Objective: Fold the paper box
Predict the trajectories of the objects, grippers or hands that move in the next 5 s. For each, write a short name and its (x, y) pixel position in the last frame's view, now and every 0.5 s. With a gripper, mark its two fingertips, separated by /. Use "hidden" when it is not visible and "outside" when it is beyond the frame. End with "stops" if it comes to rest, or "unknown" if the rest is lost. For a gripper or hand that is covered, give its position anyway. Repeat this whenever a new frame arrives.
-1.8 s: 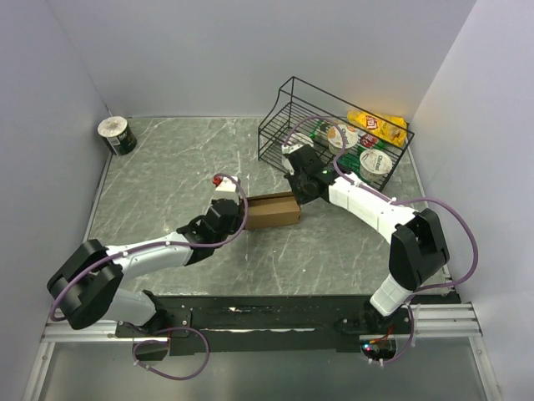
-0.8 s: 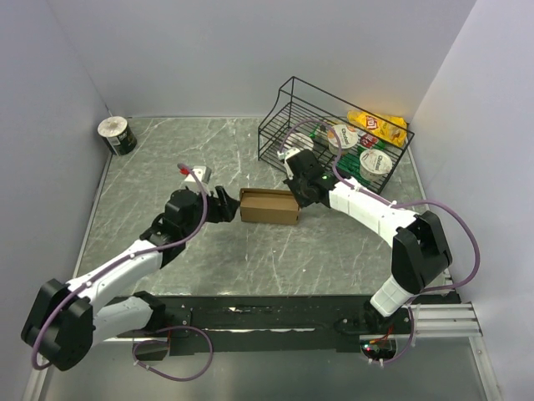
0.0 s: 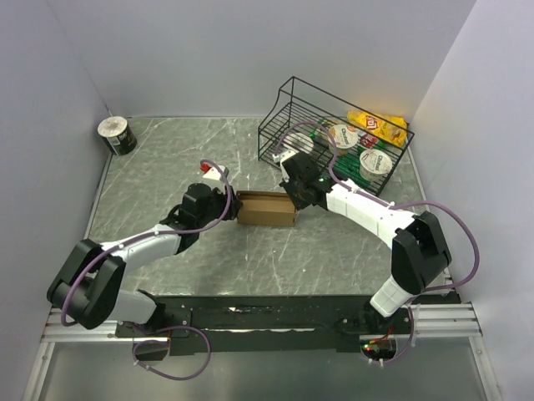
brown paper box: (266, 208) (265, 208) (267, 207) (269, 206) (270, 204) (269, 202) (271, 200) (275, 201) (278, 201) stops
robot's left gripper: (232, 200)/(241, 203) (237, 198)/(238, 198) (239, 197)/(239, 197) (240, 198)/(240, 198) (240, 198)/(240, 198) (239, 198)/(239, 198) (240, 195)/(240, 195) (244, 194)/(244, 194) (249, 194)/(249, 194) stops
robot's right gripper: (299, 201)/(299, 201) (299, 201)/(299, 201) (298, 198)/(298, 198) (299, 197)/(299, 197) (297, 195)/(297, 195) (295, 190)/(295, 190) (297, 188)/(297, 188) (298, 191)/(301, 190) (301, 194)/(308, 193) (307, 191)/(314, 189) (310, 193)/(315, 192)

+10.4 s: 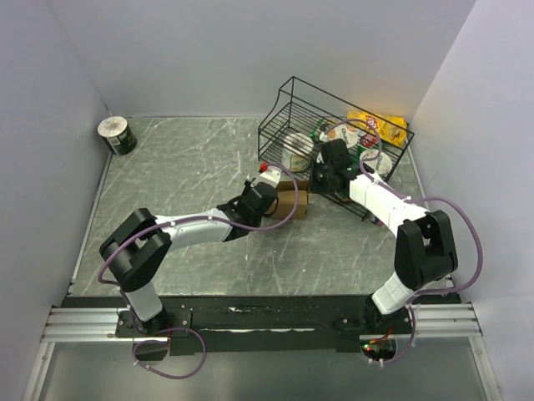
brown paper box: (285, 200) (283, 202) (282, 203) (282, 204) (284, 207) (288, 213) (289, 216) (287, 217) stops
robot's left gripper: (251, 195)/(251, 195) (251, 195)/(251, 195) (251, 195)/(251, 195) (251, 195)/(251, 195) (246, 193)/(253, 196) (234, 195)/(259, 205) (233, 199)/(259, 209) (235, 203)/(261, 213) (235, 189)/(261, 195) (247, 198)/(266, 200) (254, 200)/(262, 200)
robot's right gripper: (307, 190)/(307, 190) (308, 194)/(308, 194) (307, 197)/(307, 197) (296, 211)/(321, 208) (299, 185)/(322, 184) (288, 176)/(311, 174) (291, 191)/(315, 190) (291, 193)/(316, 194) (290, 196)/(315, 198) (290, 202)/(315, 204) (292, 203)/(313, 205)

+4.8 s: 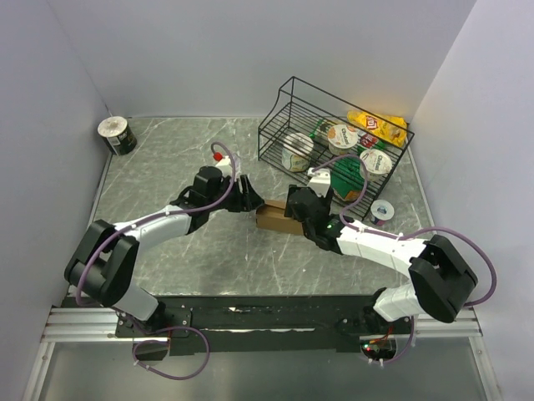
robot's left gripper: (250, 200)/(263, 201) (257, 201)/(262, 201) (252, 203)/(262, 203) (235, 194)/(253, 193) (247, 200)/(261, 197) (256, 198)/(262, 197) (258, 200)/(263, 200) (261, 199)/(265, 199) stops
robot's right gripper: (292, 202)/(315, 205) (292, 204)/(312, 206) (293, 204)/(312, 206) (292, 204)/(312, 206) (292, 204)/(312, 206) (292, 204)/(312, 206) (292, 205)/(312, 207) (292, 208)/(318, 210) (314, 215)/(335, 224) (318, 214)/(333, 225) (317, 216)/(328, 226)

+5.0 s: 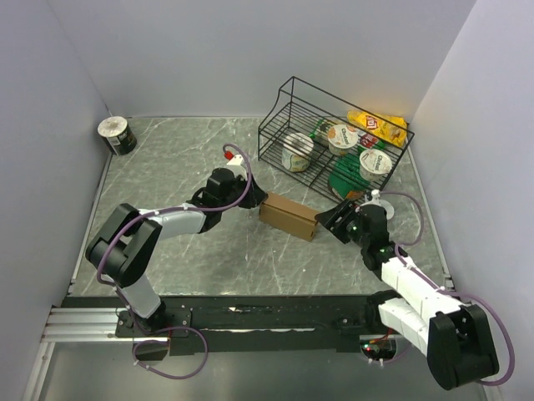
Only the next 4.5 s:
brown paper box: (290, 216) (290, 216) (289, 215) (288, 213) (287, 214) (282, 221) (277, 232) (273, 232) (269, 228) (264, 224)
robot's left gripper: (263, 196)/(266, 196) (263, 198)/(265, 198) (262, 199)/(265, 199) (261, 196)/(264, 196) (255, 201)/(261, 201) (253, 208)/(257, 208) (242, 223)/(249, 224) (229, 240)/(244, 242) (234, 248)/(249, 248) (235, 226)/(245, 224)
robot's right gripper: (317, 216)/(326, 224) (319, 215)/(321, 217) (318, 217)/(320, 218) (317, 213)/(318, 214) (316, 214)/(318, 215) (313, 218)/(317, 220) (306, 231)/(312, 233) (305, 252)/(318, 253) (295, 257)/(315, 258) (280, 239)/(298, 238)

